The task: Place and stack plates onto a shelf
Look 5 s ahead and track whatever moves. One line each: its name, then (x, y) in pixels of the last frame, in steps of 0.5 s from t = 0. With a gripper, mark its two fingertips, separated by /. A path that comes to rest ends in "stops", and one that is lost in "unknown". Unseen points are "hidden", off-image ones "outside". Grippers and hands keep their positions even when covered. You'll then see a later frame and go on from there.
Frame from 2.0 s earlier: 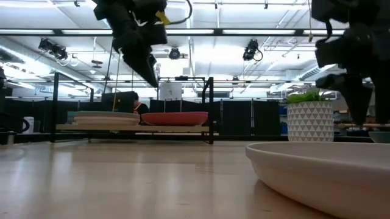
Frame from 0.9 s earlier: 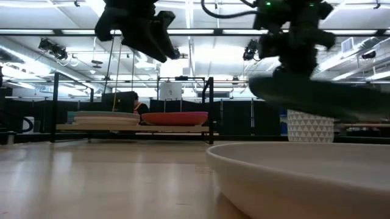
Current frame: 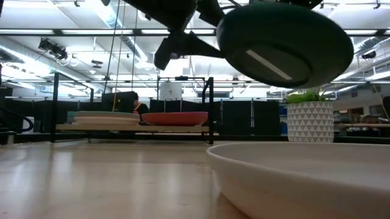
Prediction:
dark green plate: (285, 45) (278, 33) (252, 30) (178, 67) (169, 91) (174, 96) (175, 101) (175, 106) (175, 108) (175, 111) (175, 114)
robot's left gripper: (235, 32)/(225, 54) (231, 44)/(227, 50) (212, 45)/(209, 49) (144, 72)/(142, 74) (154, 92)/(153, 94) (160, 94)/(158, 98) (162, 84)/(158, 91) (159, 79)/(155, 82) (172, 88)/(172, 90) (173, 105)/(173, 108) (175, 92)/(177, 94)
robot's right gripper: (267, 80)/(267, 81) (261, 74)/(261, 76) (252, 54)/(252, 62) (258, 25)/(258, 32) (259, 20)/(258, 27) (259, 26)/(257, 33) (258, 24)/(255, 31) (261, 48)/(256, 55) (268, 48)/(261, 57) (270, 44)/(262, 52) (266, 37)/(258, 46)

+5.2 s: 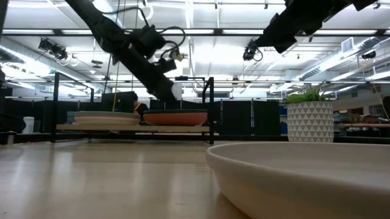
beige plate: (332, 185) (332, 185) (332, 185) (332, 185) (332, 185) (332, 185) (332, 185) (332, 185) (330, 137) (302, 35) (280, 11)
robot's left gripper: (176, 103)/(178, 104) (188, 105)/(191, 105) (180, 117)/(182, 117) (197, 116)/(200, 116) (198, 92)/(200, 92) (171, 83)/(165, 78) (153, 76)/(144, 70) (136, 64)/(126, 55) (134, 46)/(115, 41) (184, 27)/(160, 45) outside/(203, 17)
robot's right gripper: (264, 35)/(257, 44) (264, 35)/(257, 43) (264, 34)/(256, 43) (267, 34)/(258, 43) (269, 38)/(260, 47) (286, 73)/(276, 80) (322, 106)/(305, 116) (344, 147)/(325, 151) (320, 148)/(319, 149) (267, 89)/(267, 90) (242, 65)/(242, 65)

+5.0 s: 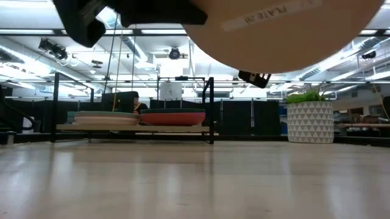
beige plate: (280, 11) (230, 32) (179, 54) (134, 77) (115, 103) (108, 107) (106, 110) (106, 110) (106, 112) stops
robot's left gripper: outside/(203, 17) outside (137, 35)/(133, 37) (120, 79)/(119, 82) (103, 100)/(102, 102) (99, 103)/(96, 111) (103, 88)/(102, 89) (112, 86)/(113, 92) (108, 96)/(107, 103) (53, 88)/(38, 83) outside
robot's right gripper: (242, 65)/(242, 65) (242, 49)/(240, 59) (257, 7)/(254, 19) outside outside outside outside/(269, 1) outside outside outside outside

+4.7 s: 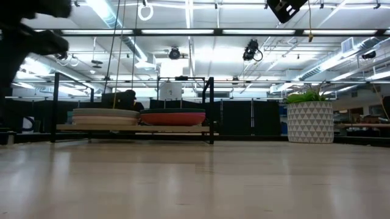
blue plate: hidden hidden (1, 131) (101, 106) (156, 80) (168, 92) (170, 107) stops
robot's left gripper: (6, 88)/outside (5, 127)/outside outside (105, 97)/(105, 97) (139, 81)/(139, 81) (150, 95)/(150, 95) (152, 104)/(156, 103) (167, 73)/(169, 70) (148, 64)/(147, 60) (132, 59)/(128, 53) (115, 57)/(110, 52)
robot's right gripper: outside outside outside outside outside outside outside (264, 12)/(260, 20) (265, 15)/(263, 17) (289, 36)/(289, 36) (298, 43)/(298, 43)

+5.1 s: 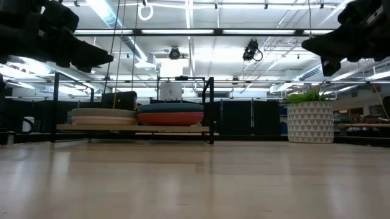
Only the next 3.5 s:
robot's left gripper: (113, 58)/(107, 54) (102, 55)/(92, 50) stops

